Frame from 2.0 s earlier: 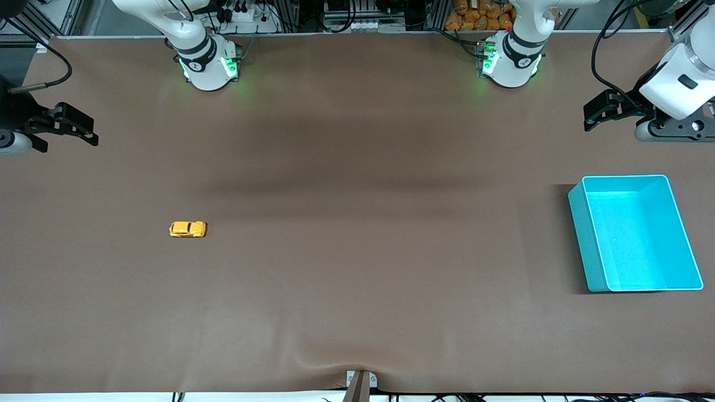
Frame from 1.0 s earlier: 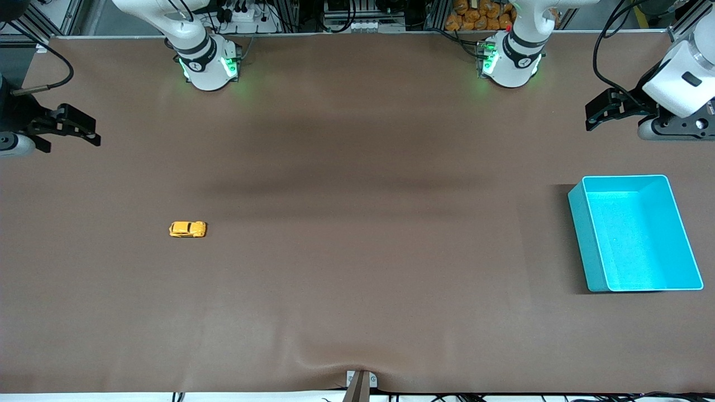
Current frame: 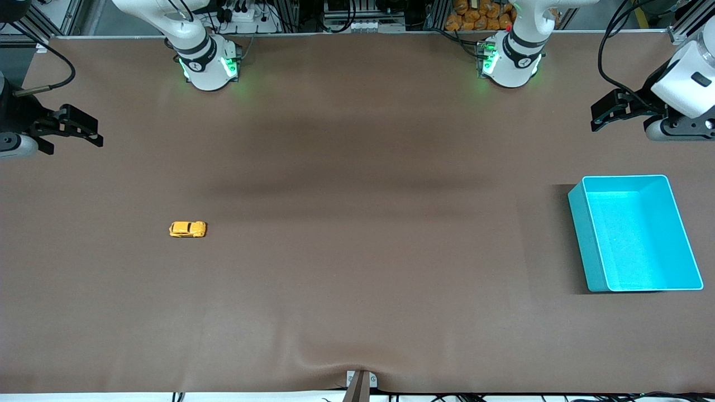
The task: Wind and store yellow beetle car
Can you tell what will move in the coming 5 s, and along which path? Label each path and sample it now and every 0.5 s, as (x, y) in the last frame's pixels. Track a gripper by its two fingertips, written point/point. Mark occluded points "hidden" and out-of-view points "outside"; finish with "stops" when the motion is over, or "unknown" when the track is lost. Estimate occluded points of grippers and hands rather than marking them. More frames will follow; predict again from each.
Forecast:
robot's left gripper: (595, 127)/(643, 128) (595, 127)/(643, 128) (595, 127)/(643, 128) (595, 127)/(643, 128) (590, 126)/(637, 128) (564, 121)/(612, 122) (563, 120)/(611, 122) (563, 116)/(611, 120) stops
robot's right gripper: (56, 150)/(101, 143) (55, 153)/(101, 146) (56, 153)/(101, 146) (56, 154)/(101, 147) (56, 158)/(101, 150) (66, 163)/(109, 154) (122, 186)/(158, 171) (148, 213)/(171, 186) (167, 236)/(176, 206) (174, 239)/(178, 212) (176, 241)/(180, 218)

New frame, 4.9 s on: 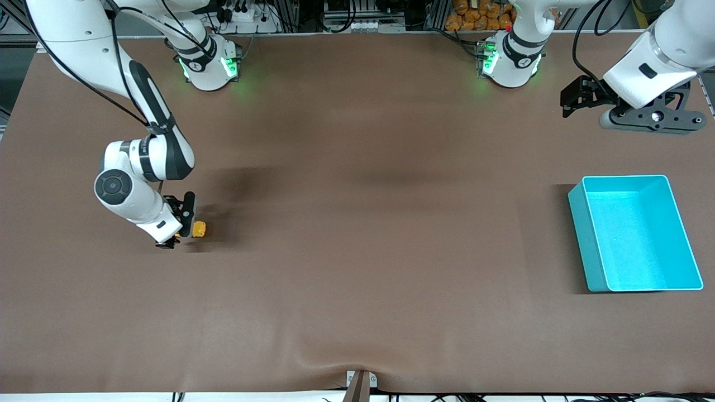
yellow beetle toy car: (188, 229) (195, 227) (203, 225) hidden hidden (257, 226) (251, 226) (234, 228) (221, 229) hidden hidden
robot's left gripper: (566, 113)/(614, 117) (573, 115)/(620, 118) (575, 117)/(623, 120) (575, 118)/(623, 120) (583, 119)/(630, 121) (591, 121)/(638, 121) (593, 124)/(637, 118) (583, 126)/(624, 115) (584, 126)/(624, 115) (575, 140)/(612, 124) (574, 144)/(609, 125)
robot's right gripper: (175, 241)/(179, 218) (184, 238)/(187, 219) (187, 235)/(189, 221) (228, 227)/(231, 214) (251, 228)/(253, 214) (257, 228)/(258, 215) (249, 230)/(250, 216) (234, 231)/(235, 218) (213, 233)/(215, 220) (199, 235)/(202, 221) (185, 235)/(188, 222)

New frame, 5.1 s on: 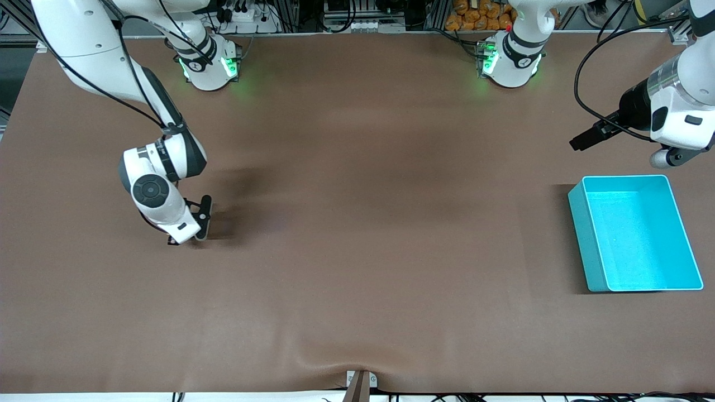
yellow beetle toy car: hidden hidden hidden (227, 232) (382, 240) (459, 242) (510, 241) (547, 240) (547, 240) (547, 240) (556, 238)
robot's left gripper: (574, 145)/(609, 124) (575, 146)/(607, 124) (574, 146)/(607, 124) (574, 147)/(606, 124) (575, 150)/(605, 125) (572, 157)/(601, 130) (569, 170)/(592, 142) (561, 193)/(574, 162) (568, 226)/(566, 194) (567, 244)/(561, 215) (553, 252)/(549, 224)
robot's right gripper: (181, 235)/(183, 222) (168, 235)/(170, 222) (162, 235)/(165, 222) (158, 244)/(165, 217) (138, 252)/(148, 224) (104, 249)/(127, 220) (29, 249)/(69, 220) (4, 215)/(51, 195) (14, 162)/(60, 154) (44, 151)/(89, 148) (36, 140)/(83, 138)

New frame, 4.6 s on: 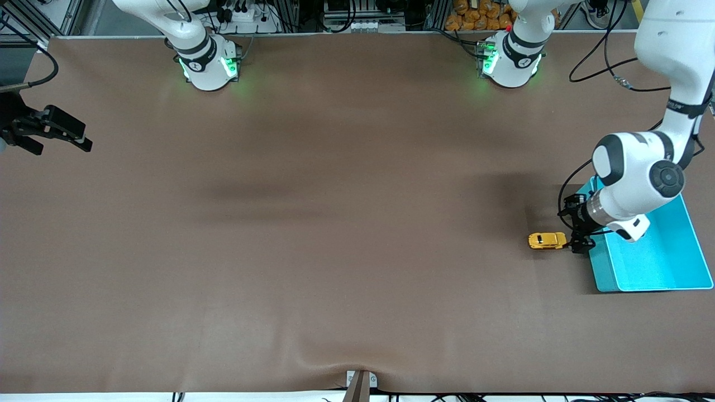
yellow beetle toy car: (547, 240) (558, 238) (568, 236) (579, 233) (627, 224) (657, 218) (658, 224) (641, 233) (632, 231) (621, 228) (621, 228)
robot's left gripper: (565, 246)/(560, 217) (551, 251)/(548, 225) (551, 249)/(550, 236) (576, 241)/(580, 228) (624, 230)/(634, 218) (649, 221)/(663, 214) (648, 227)/(663, 224) (633, 235)/(647, 234) (623, 231)/(637, 231) (615, 228)/(636, 228) (640, 227)/(674, 227)
robot's right gripper: (44, 150)/(89, 147) (35, 139)/(82, 138) (46, 139)/(92, 137) (53, 142)/(99, 140) (57, 142)/(103, 139) (59, 142)/(105, 139) (62, 142)/(107, 138) (66, 142)/(111, 138) stops

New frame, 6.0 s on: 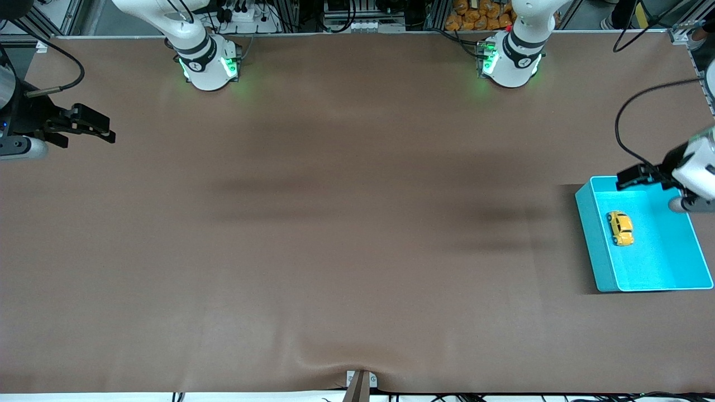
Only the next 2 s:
robot's left gripper: (619, 186)/(660, 185) (594, 152)/(638, 149) (594, 121)/(642, 118) (597, 112)/(645, 112) (597, 112)/(645, 112)

